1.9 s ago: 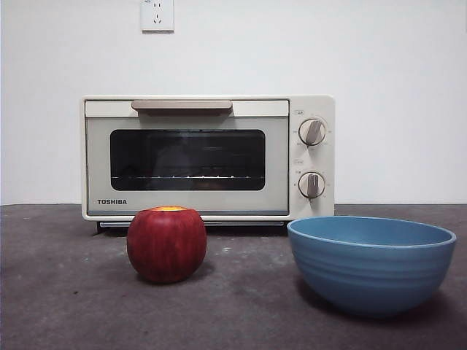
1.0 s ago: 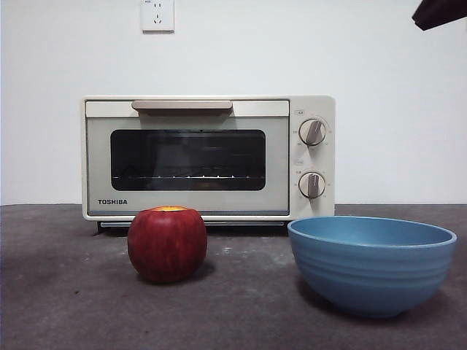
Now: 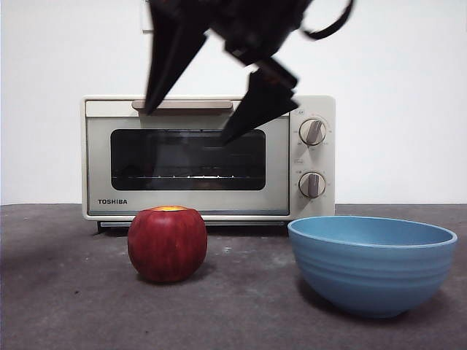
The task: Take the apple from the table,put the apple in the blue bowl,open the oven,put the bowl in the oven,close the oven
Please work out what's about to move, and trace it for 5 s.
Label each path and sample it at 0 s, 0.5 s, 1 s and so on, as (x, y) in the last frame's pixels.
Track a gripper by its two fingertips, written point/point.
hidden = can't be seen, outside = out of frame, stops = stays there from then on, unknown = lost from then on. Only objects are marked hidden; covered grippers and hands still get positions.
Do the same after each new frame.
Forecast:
red apple: (167, 244) (167, 244) (169, 240) (220, 129) (315, 170) (359, 239) (354, 254) stops
left gripper: outside outside outside outside outside outside outside (55, 51)/(59, 46) (129, 65)/(133, 61) (154, 90)/(159, 87) (174, 103)/(178, 100)
right gripper: (148, 113)/(223, 143) (126, 212)/(203, 215) (131, 252)/(203, 242) (184, 137)/(252, 138) (277, 183)/(348, 171) (319, 253)/(389, 234) (327, 222)/(387, 210) (391, 145)/(434, 141) (466, 161)/(466, 157) (466, 173)/(466, 169) (466, 181)/(466, 177)

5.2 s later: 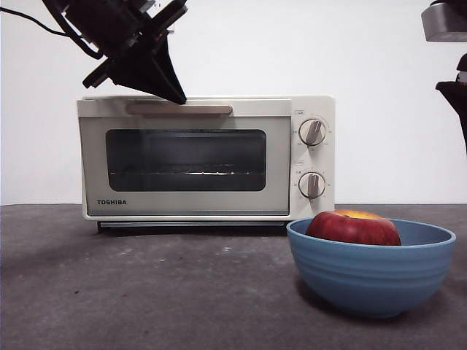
red apple: (354, 253) (354, 253) (354, 253) (354, 253) (354, 253) (356, 238) (279, 173) (215, 128) (211, 139) (207, 149) (197, 155)
blue bowl: (372, 265) (372, 265) (372, 265) (372, 265) (372, 265) (373, 254) (283, 189) (210, 142) (208, 150) (206, 158) (202, 161)
oven door with glass window: (185, 157) (173, 173) (168, 211) (166, 227) stops
left gripper: (180, 104)/(185, 101) (165, 152)/(171, 148) (141, 103)/(147, 100) outside outside outside outside outside outside (0, 63)/(3, 61) (0, 63)/(3, 61)
right gripper: (466, 182)/(466, 179) (465, 189)/(466, 187) (457, 193)/(466, 194) (438, 219)/(459, 221) (413, 259)/(447, 258) (418, 241)/(441, 247) (327, 181)/(339, 186) (250, 139)/(254, 143) (243, 149)/(246, 154) (239, 155)/(246, 162) (235, 144)/(247, 154)

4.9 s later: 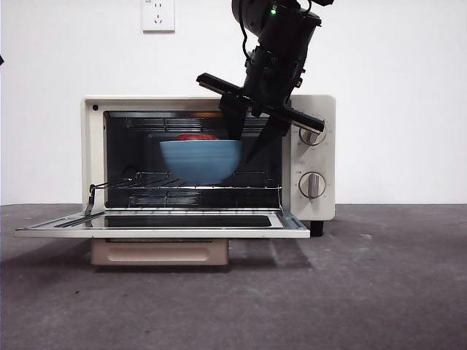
red apple: (197, 155) (197, 155) (197, 155) (197, 155) (197, 155) (203, 144) hidden hidden hidden hidden hidden
blue bowl: (202, 161) (202, 161) (202, 161) (202, 161) (202, 161) (208, 149) (205, 150) (202, 154) stops
oven door with glass window: (166, 227) (166, 227) (166, 227) (166, 227) (166, 227) (175, 189) (185, 158) stops
left gripper: (0, 63)/(3, 61) (0, 64)/(3, 61) (18, 116)/(23, 111) (19, 215)/(24, 210) (47, 245)/(53, 240) (66, 209)/(70, 204) (91, 148)/(94, 144) (82, 110)/(85, 105) (48, 69)/(52, 63) (16, 46)/(20, 41) (9, 42)/(13, 36)
right gripper: (235, 152)/(247, 162) (235, 114)/(250, 121) (251, 1)/(269, 4) (310, 36)/(332, 42) (316, 36)/(339, 42) (321, 24)/(344, 31) (345, 1)/(366, 9) (342, 7)/(363, 16) (312, 26)/(336, 39) (318, 16)/(326, 23) (324, 16)/(329, 21)

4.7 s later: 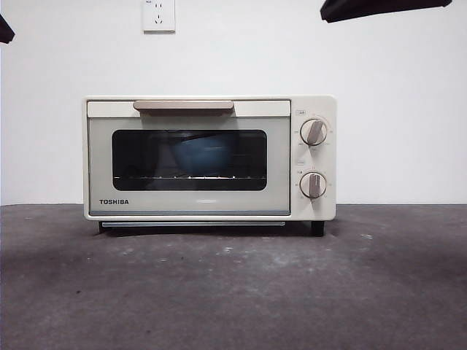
right gripper: (322, 15)/(327, 20) (325, 17)/(331, 22) (325, 17)/(331, 22) (325, 17)/(331, 22) (325, 17)/(331, 22) (325, 17)/(331, 22) (325, 17)/(331, 22) (328, 16)/(333, 21) (402, 9)/(408, 15) outside outside

